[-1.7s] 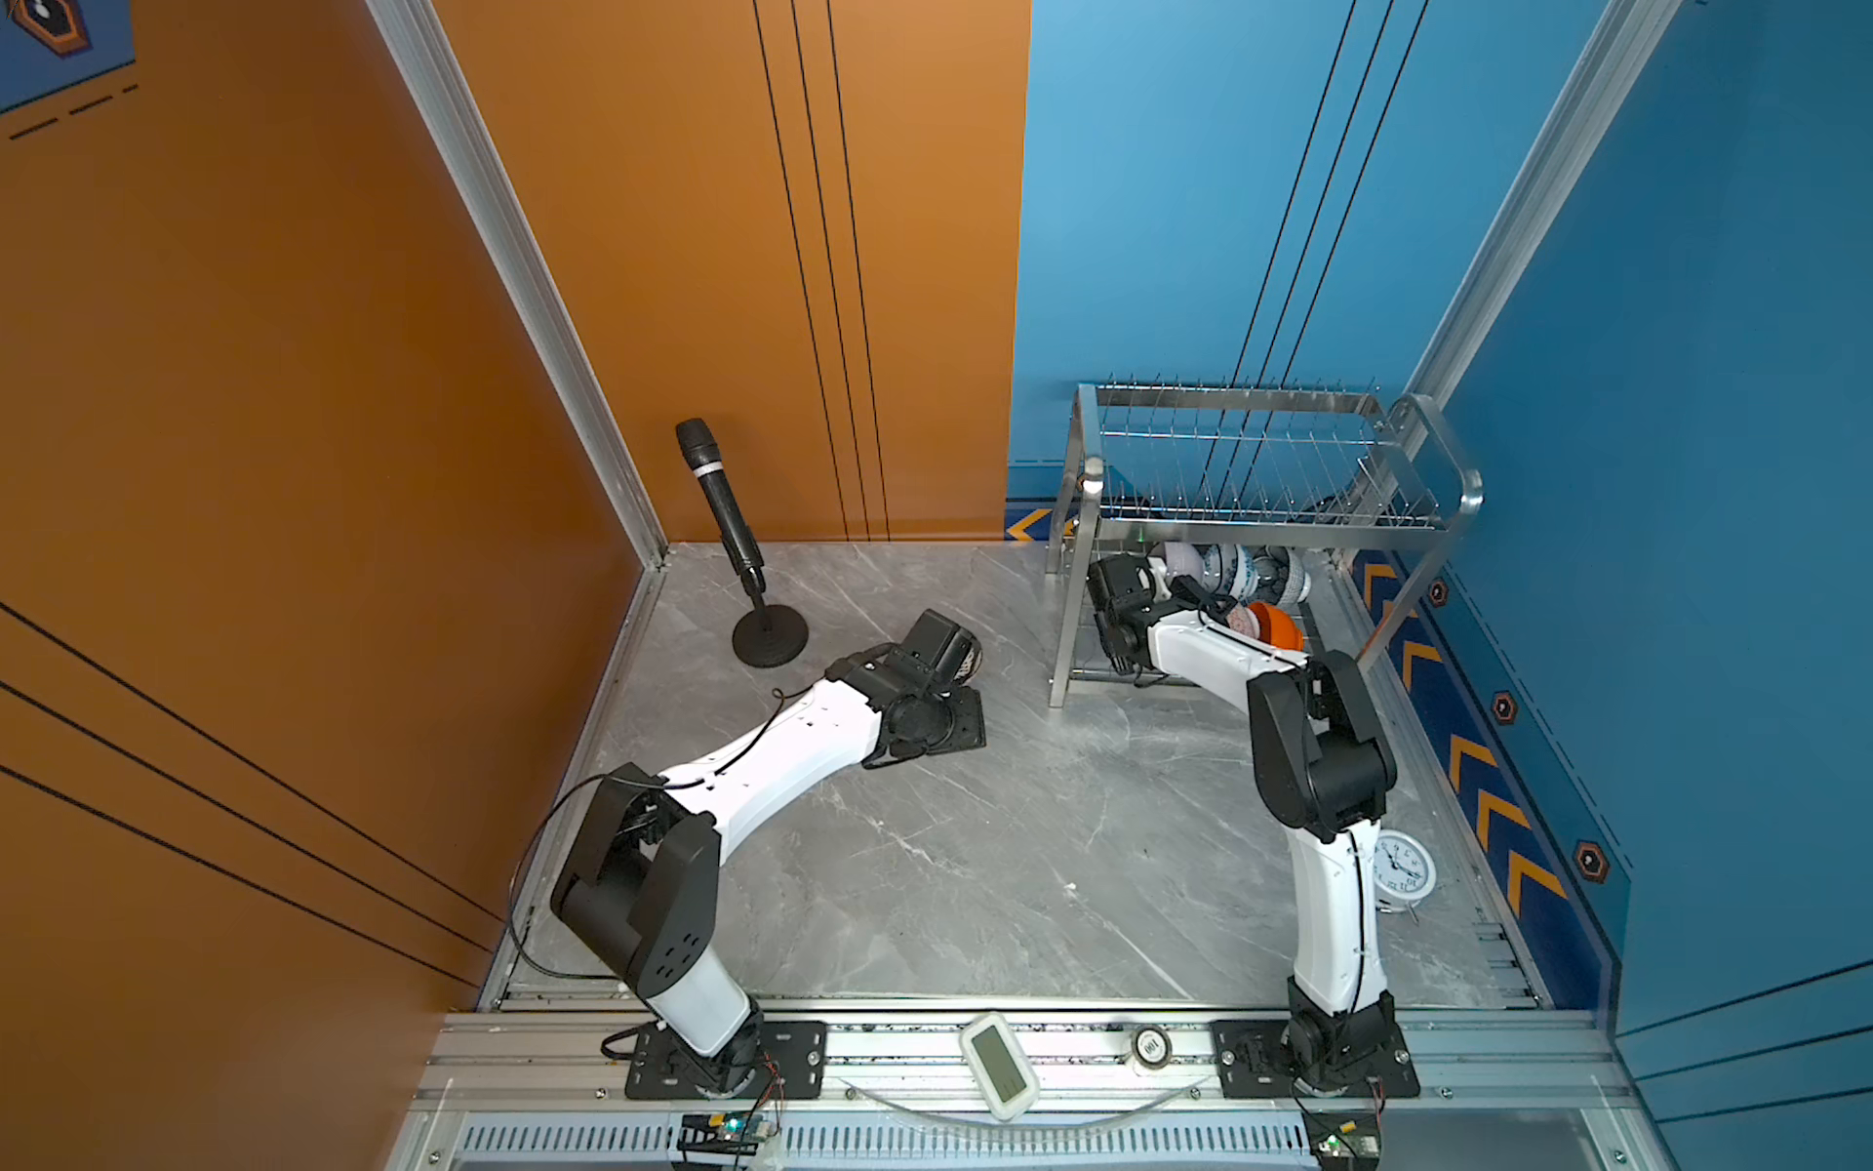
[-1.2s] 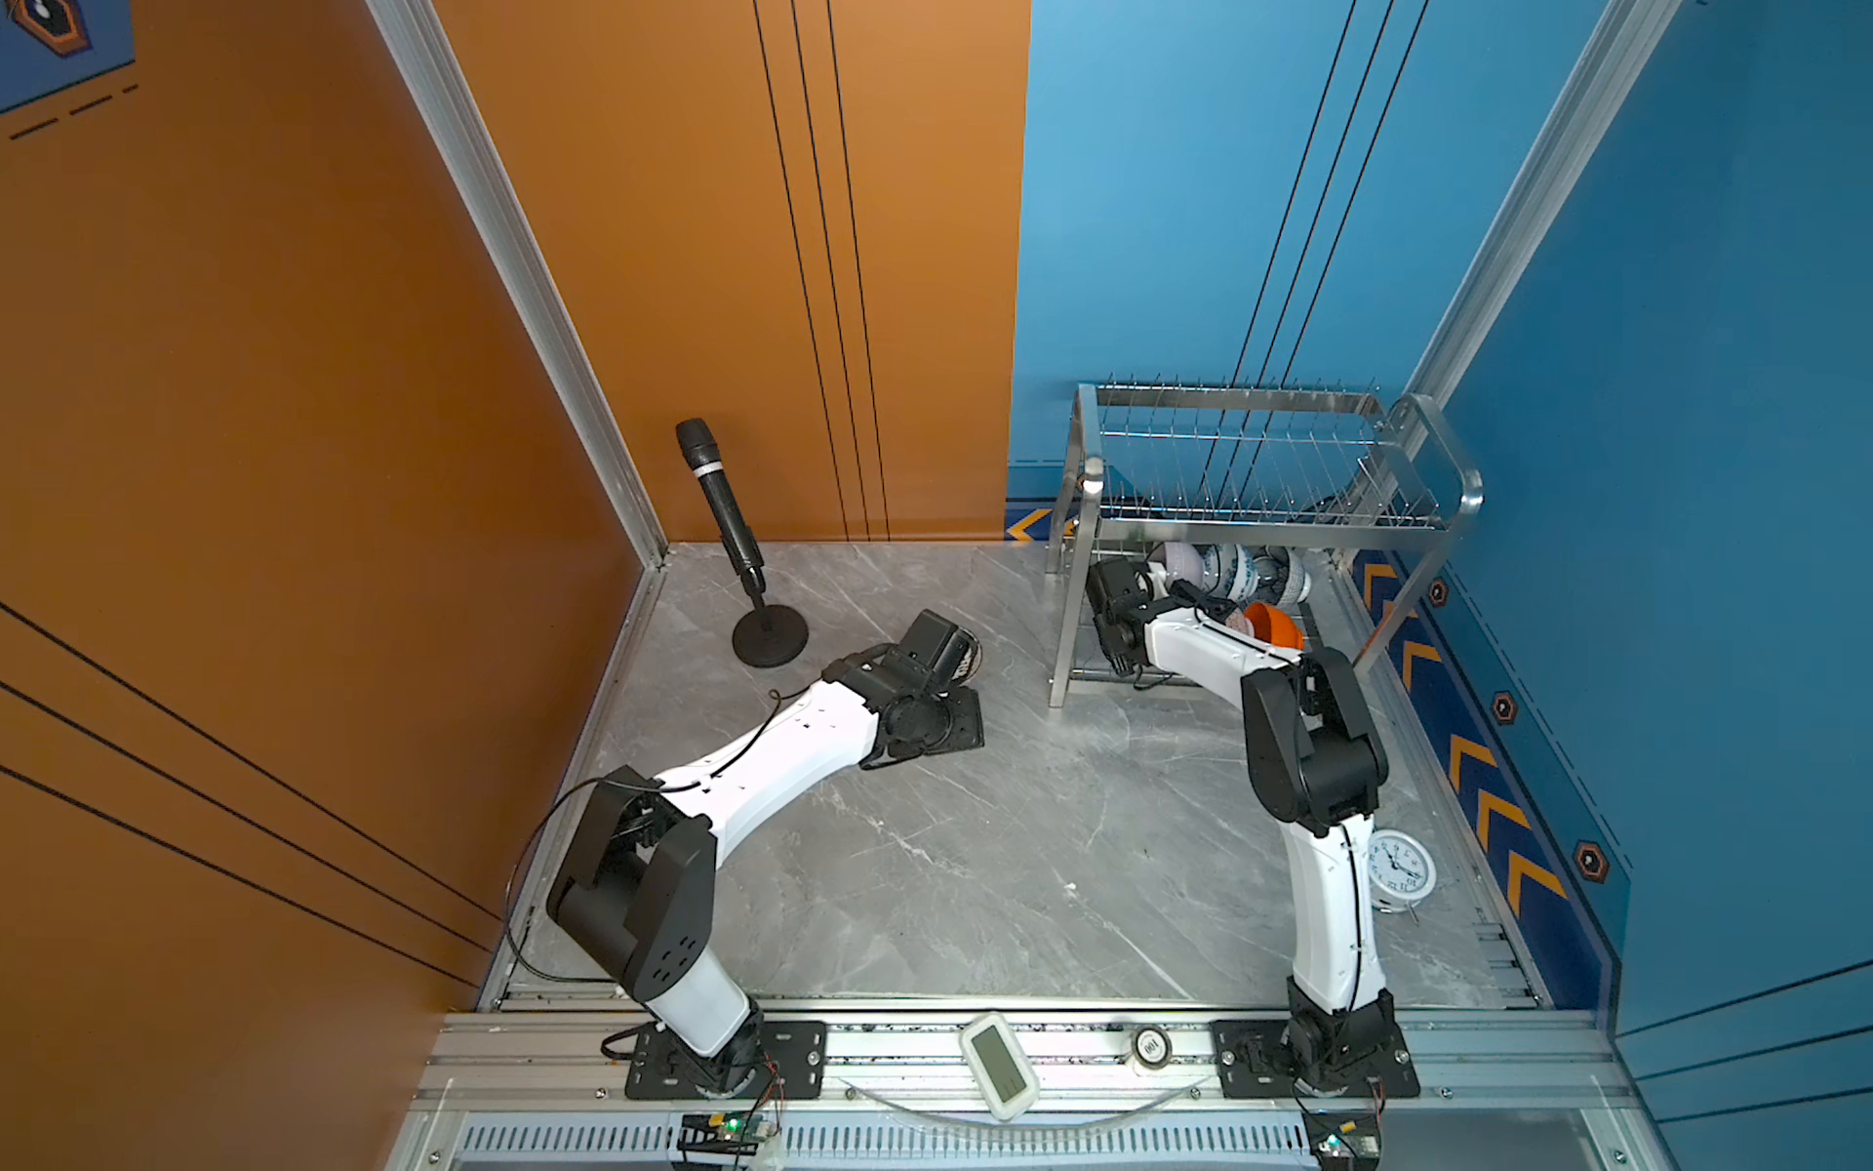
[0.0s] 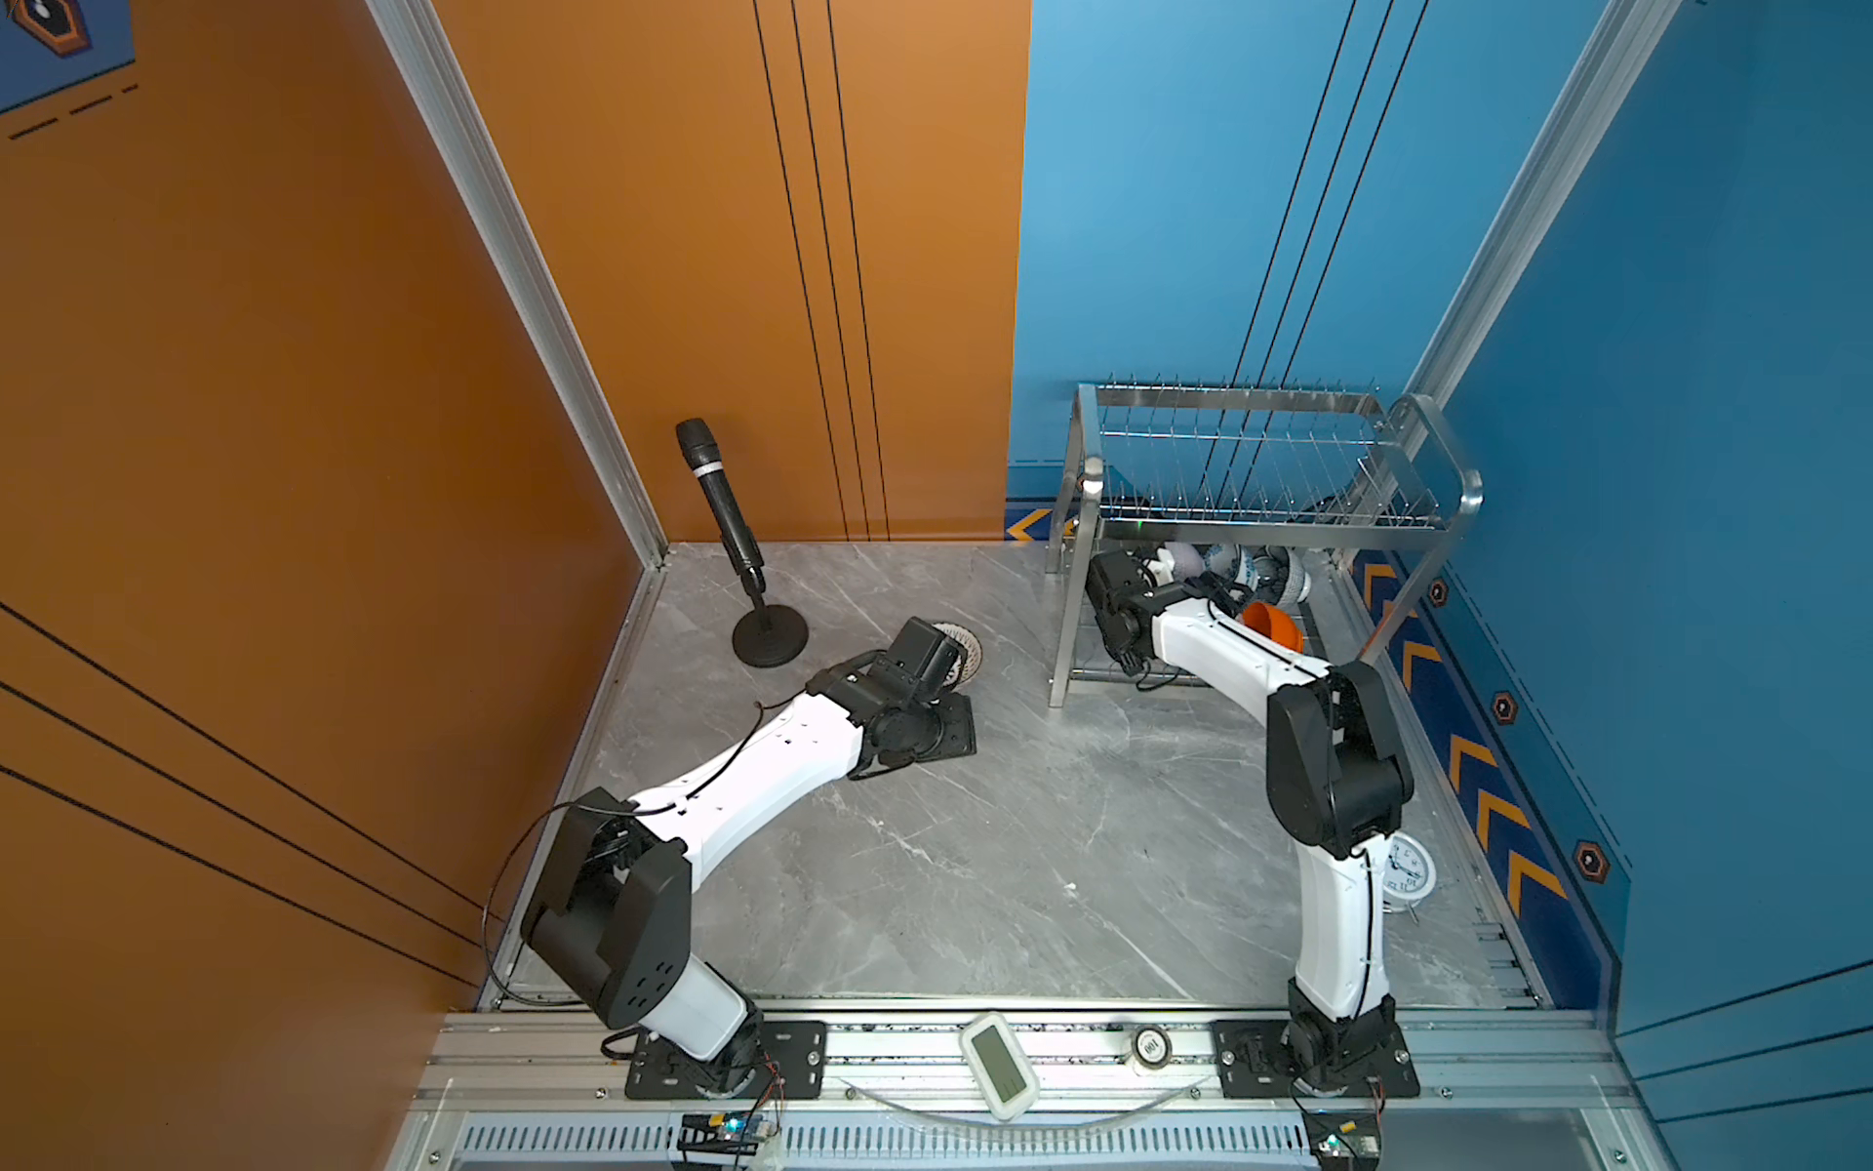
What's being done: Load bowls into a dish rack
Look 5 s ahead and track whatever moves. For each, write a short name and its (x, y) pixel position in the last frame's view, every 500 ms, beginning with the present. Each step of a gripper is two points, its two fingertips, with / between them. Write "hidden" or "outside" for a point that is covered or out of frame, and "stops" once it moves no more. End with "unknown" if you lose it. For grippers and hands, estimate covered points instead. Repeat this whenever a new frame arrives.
white lattice-patterned bowl: (945, 653) (945, 653) (945, 653) (945, 653) (945, 653) (945, 653) (945, 653) (947, 651) (952, 656) (972, 689) (1002, 734)
robot's left gripper: (928, 743)/(973, 736) (923, 748)/(968, 740) (917, 750)/(962, 743) (894, 729)/(940, 718) (895, 685)/(942, 672) (892, 667)/(931, 655) (904, 664)/(925, 658) (916, 661)/(920, 660) (913, 669)/(917, 668) (935, 698)/(939, 698) (965, 740)/(969, 740)
robot's right gripper: (1220, 622)/(1248, 592) (1210, 640)/(1255, 613) (1210, 681)/(1265, 662) (1209, 730)/(1276, 734) (1202, 751)/(1264, 768) (1222, 755)/(1283, 778) (1230, 754)/(1291, 778) (1235, 754)/(1296, 779) (1220, 749)/(1278, 771) (1164, 735)/(1214, 747) (1093, 748)/(1137, 753)

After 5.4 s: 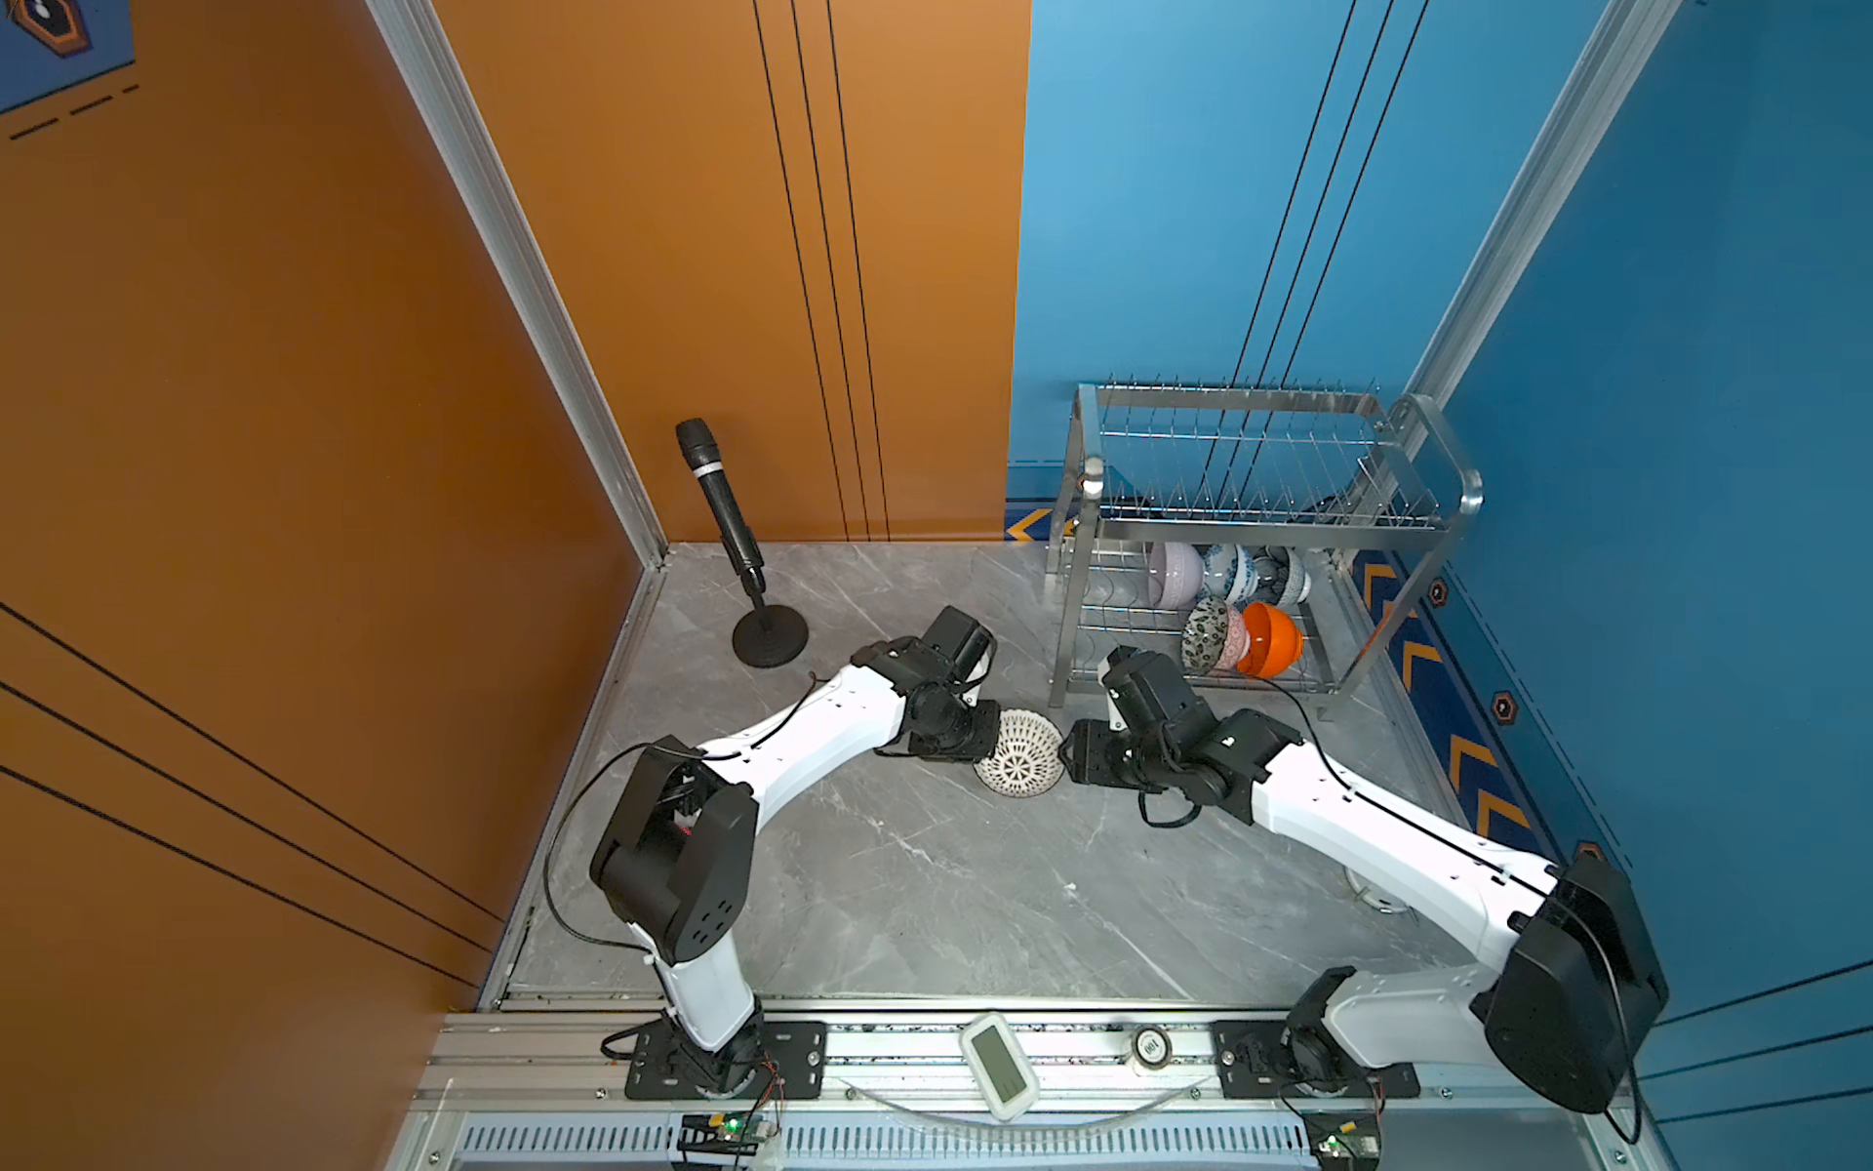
white lattice-patterned bowl: (1018, 752) (1030, 764) (1036, 770) (1039, 773) (1045, 770) (1059, 767) (1089, 761) (1123, 736) (1152, 715) (1167, 699) (1171, 688)
robot's left gripper: (985, 753)/(989, 753) (999, 763)/(1003, 763) (1004, 768)/(1009, 769) (1009, 771)/(1012, 772) (1011, 766)/(1023, 767) (1005, 761)/(1047, 765) (997, 745)/(1045, 748) (971, 728)/(1017, 727) (961, 725)/(1005, 722) stops
robot's right gripper: (1060, 753)/(1097, 757) (1057, 759)/(1086, 762) (1066, 767)/(1076, 768) (1074, 773)/(1078, 773) (1081, 772)/(1085, 772) (1099, 768)/(1103, 768) (1136, 761)/(1140, 762) (1176, 729)/(1180, 729) (1204, 698)/(1208, 698) (1220, 669)/(1224, 667) (1234, 654)/(1237, 652)

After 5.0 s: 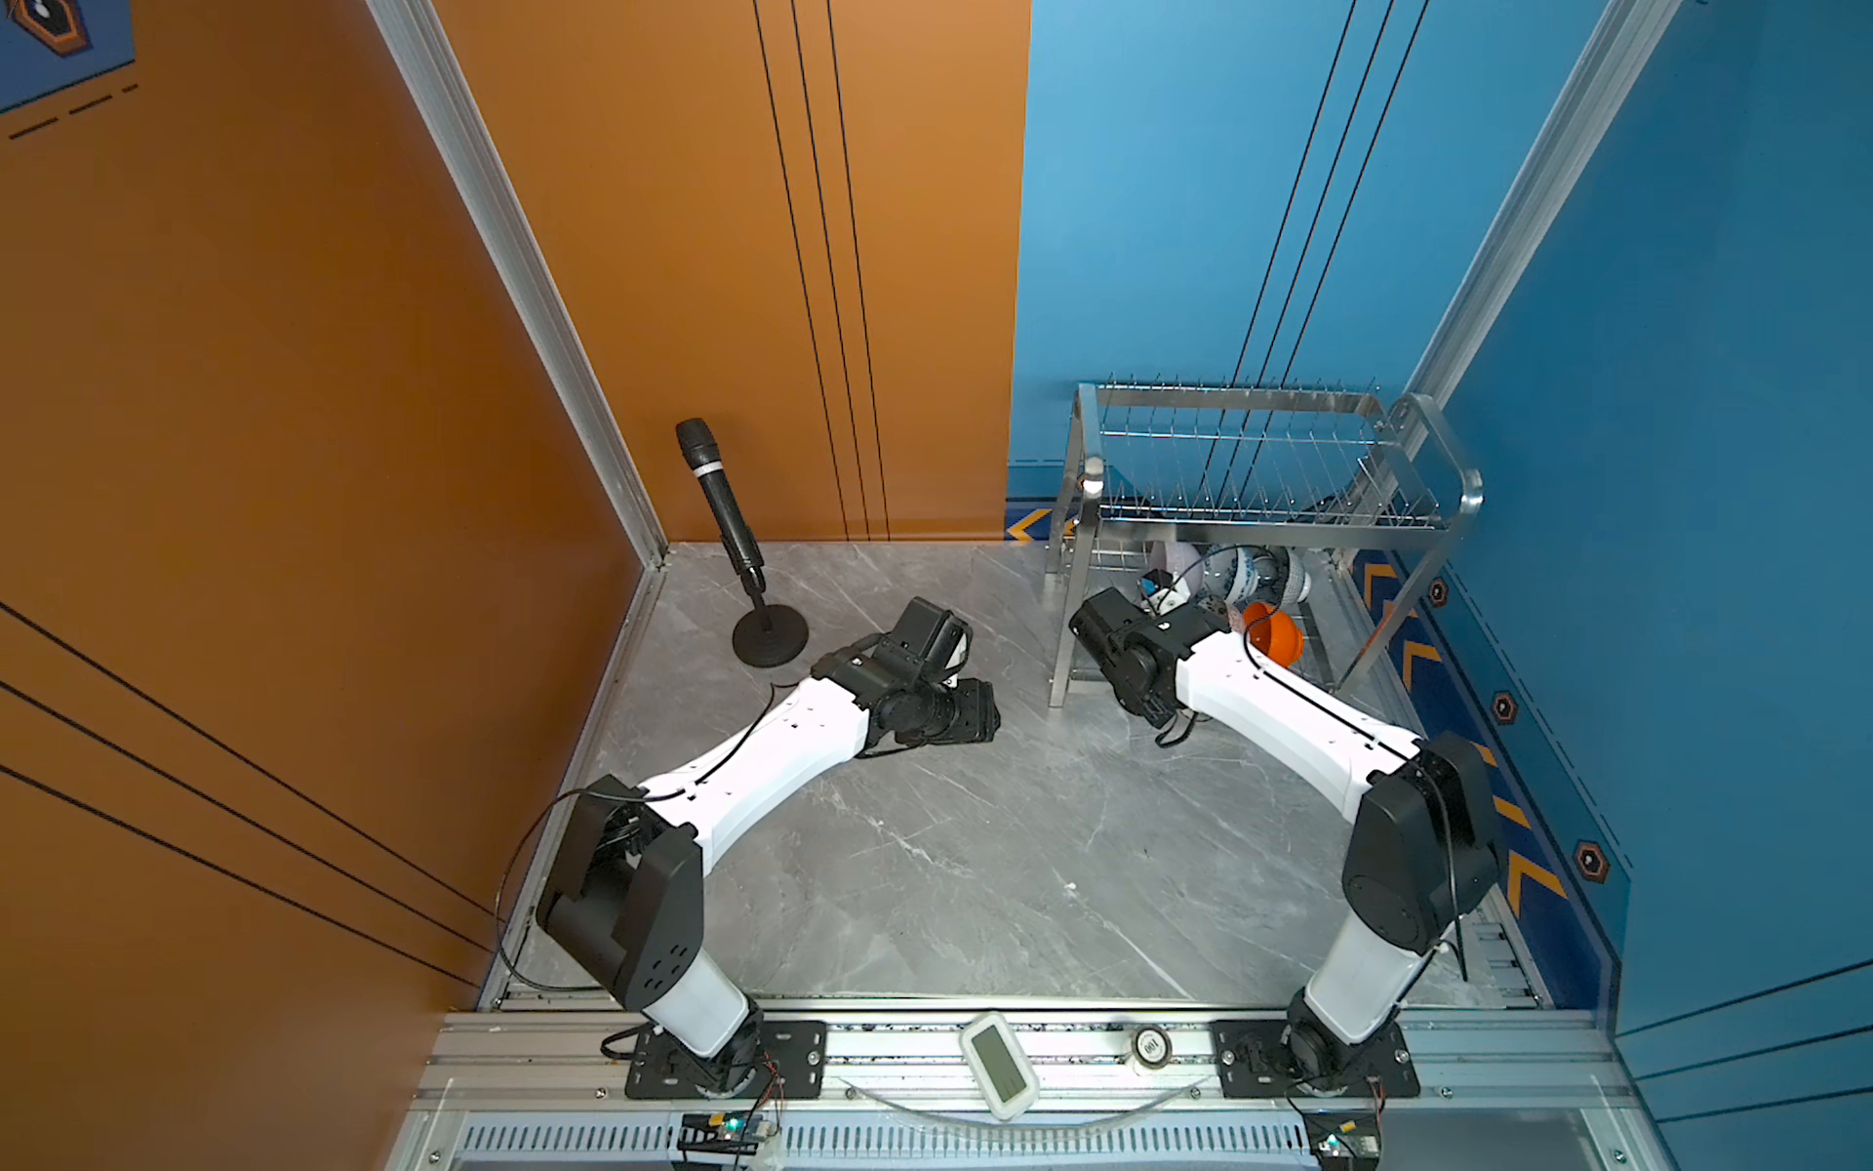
white lattice-patterned bowl: (1171, 688) (1174, 676) hidden hidden hidden hidden (1179, 654) (1177, 656) (1172, 655) stops

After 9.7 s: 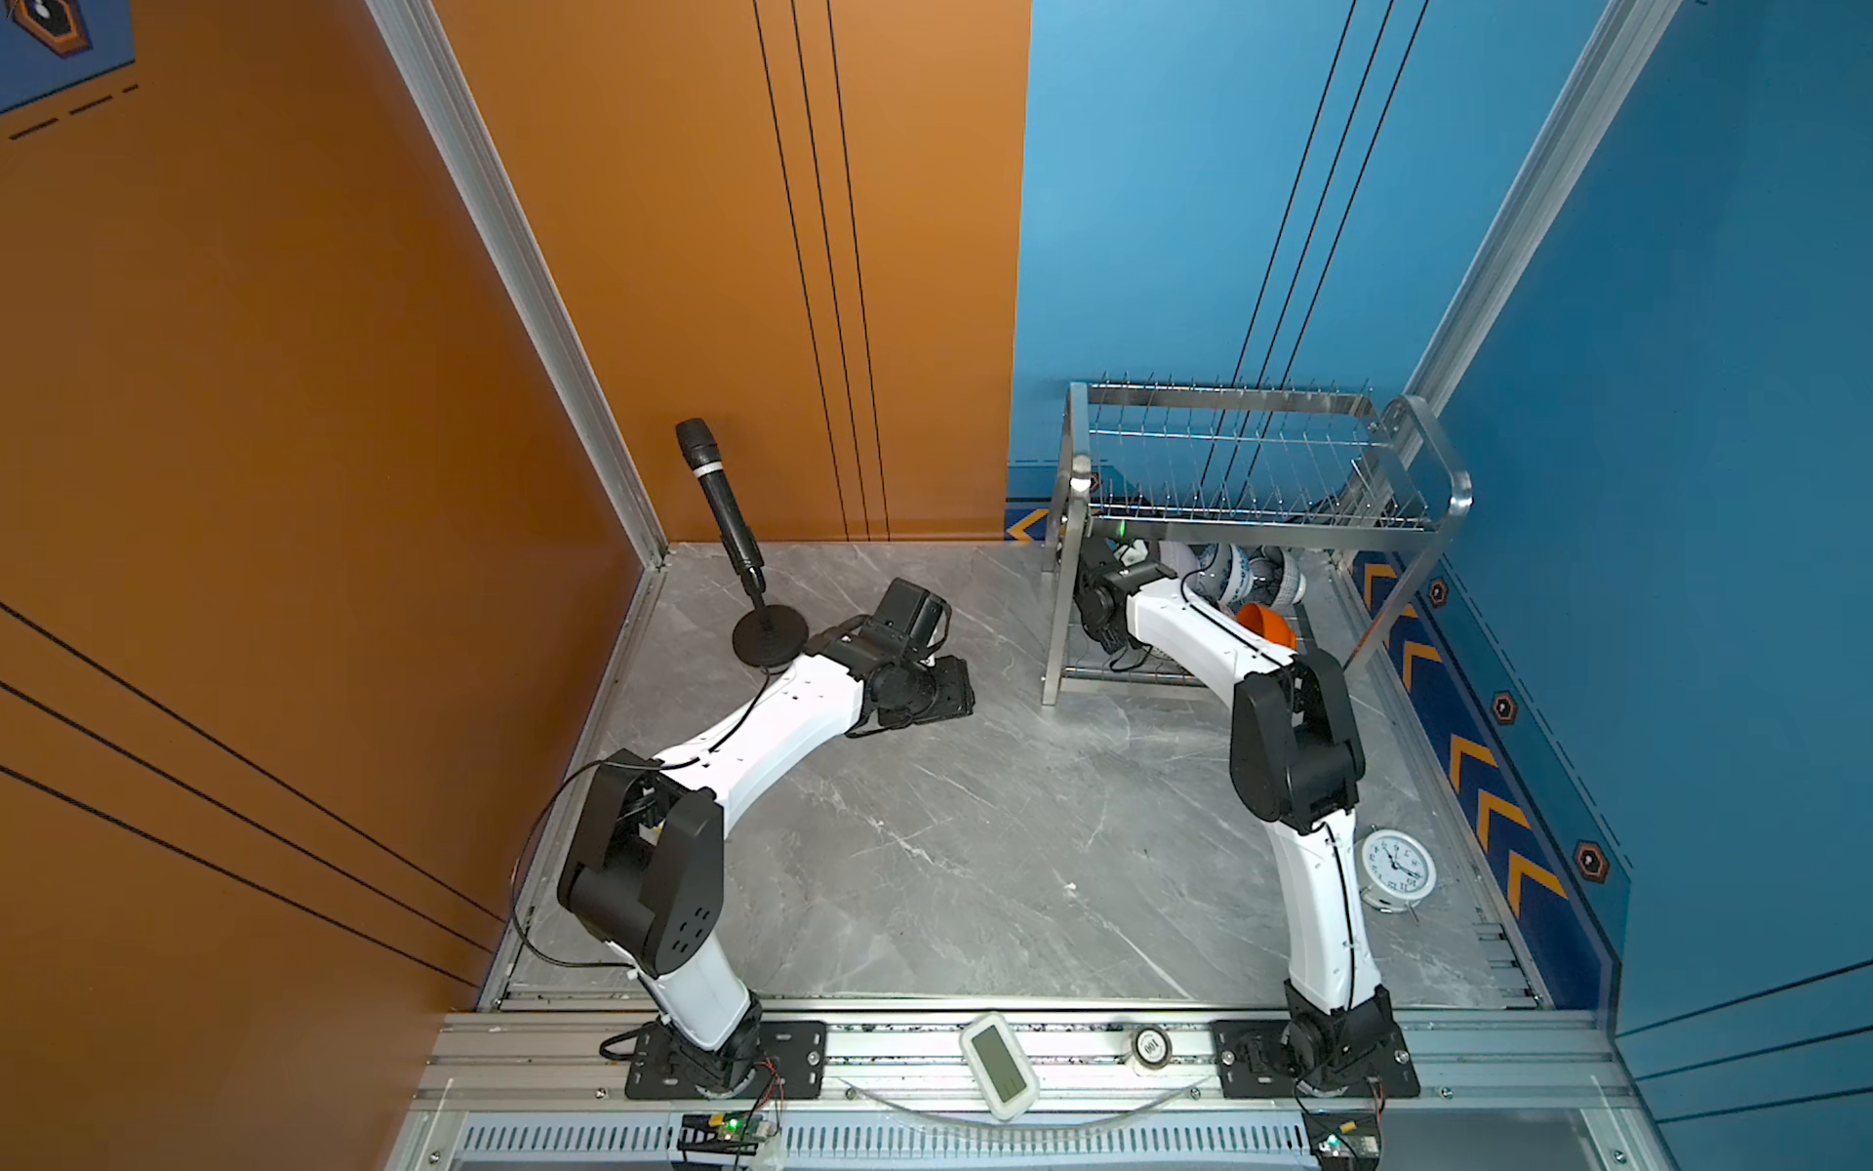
robot's right gripper: (1184, 607)/(1193, 601) (1168, 617)/(1181, 610) (1155, 631)/(1180, 624) (1138, 652)/(1168, 648) (1132, 655)/(1164, 648) (1139, 656)/(1168, 649) (1152, 639)/(1156, 638) (1153, 638)/(1156, 638) (1139, 650)/(1142, 649) stops

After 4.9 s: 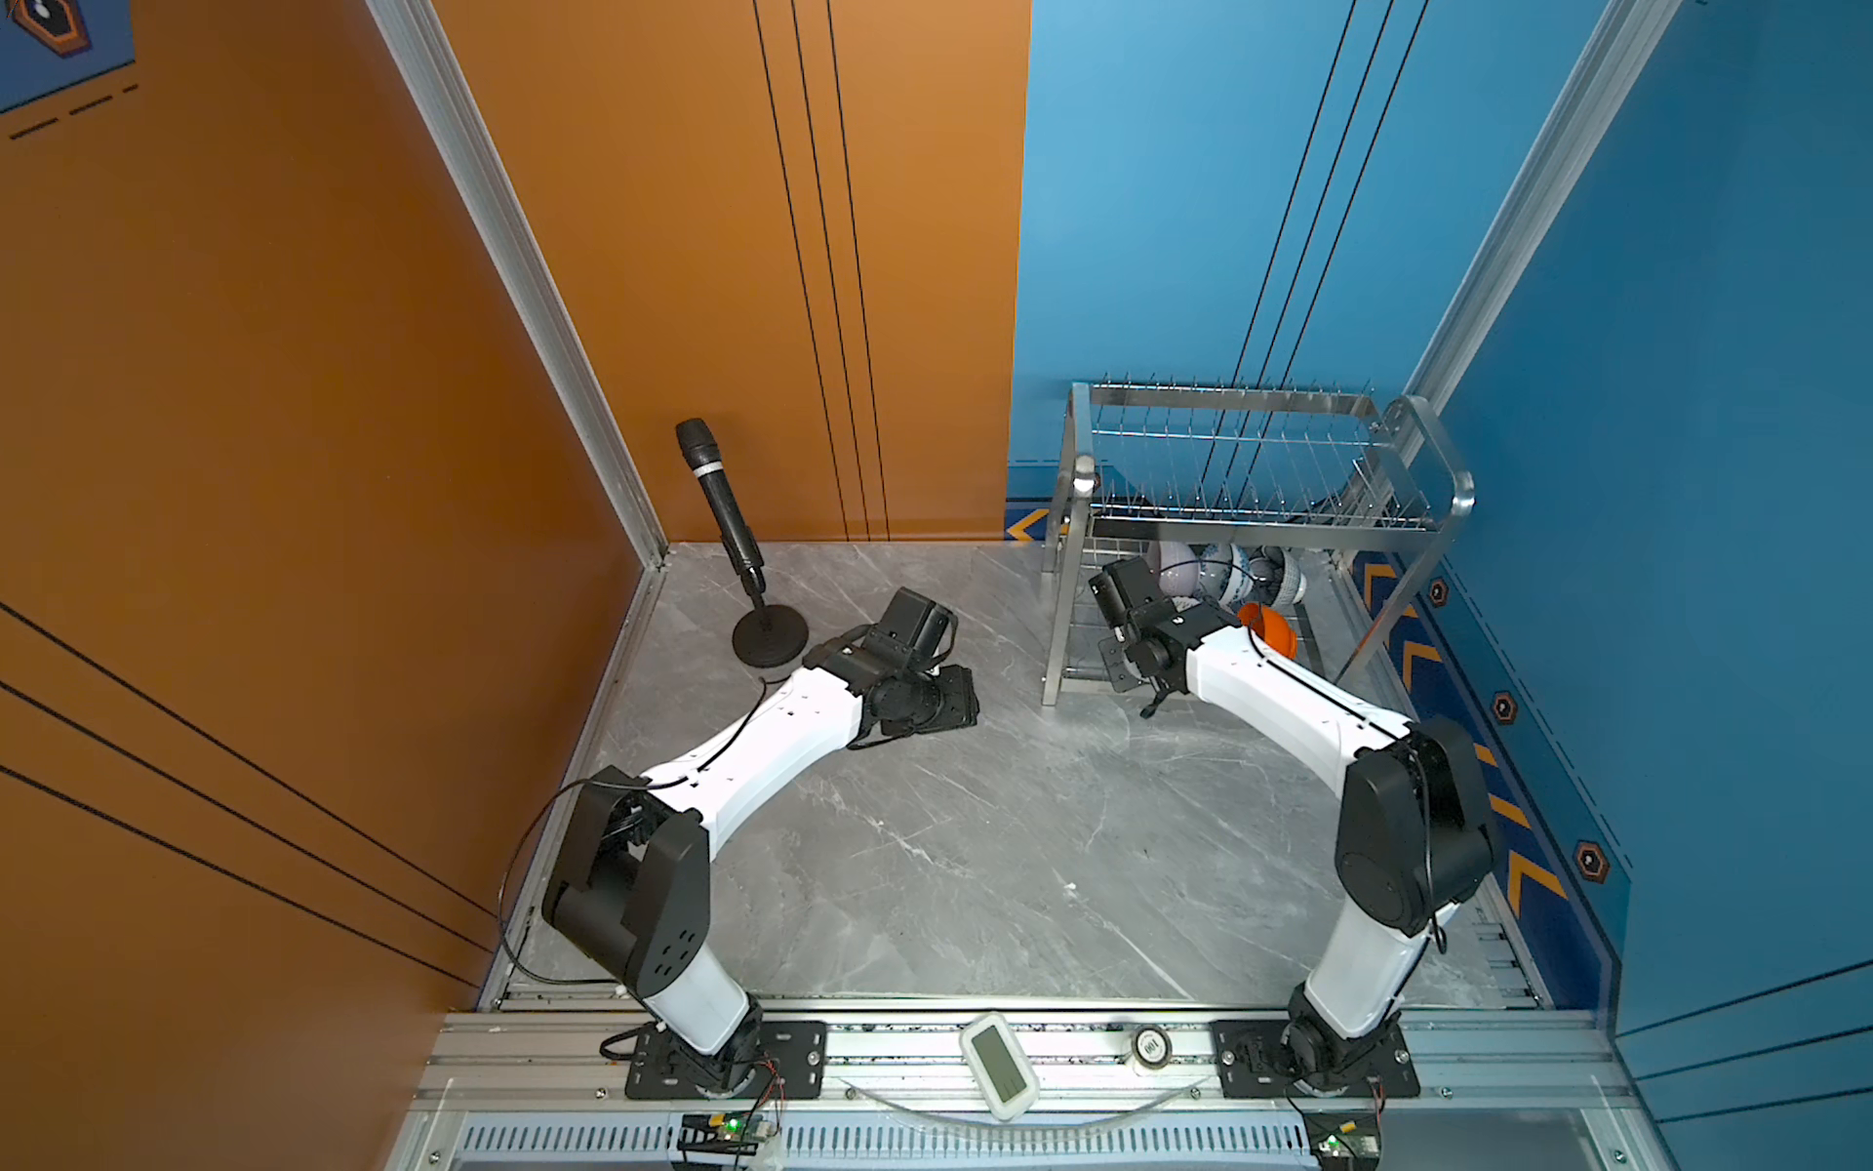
robot's left gripper: (937, 717)/(979, 710) (931, 726)/(974, 720) (923, 739)/(965, 732) (915, 743)/(959, 736) (912, 747)/(956, 740) (997, 757)/(1045, 760) (1046, 793)/(1092, 800) (1057, 803)/(1091, 810) (1069, 810)/(1072, 811) stops
robot's right gripper: (1142, 653)/(1145, 652) (1142, 707)/(1146, 706) (1103, 816)/(1106, 815) (1078, 831)/(1081, 829) (1046, 825)/(1082, 807) (1139, 803)/(1193, 801) (1174, 821)/(1229, 828) (1180, 823)/(1234, 832) (1167, 820)/(1220, 827) (1147, 809)/(1180, 811) (1145, 805)/(1155, 806)

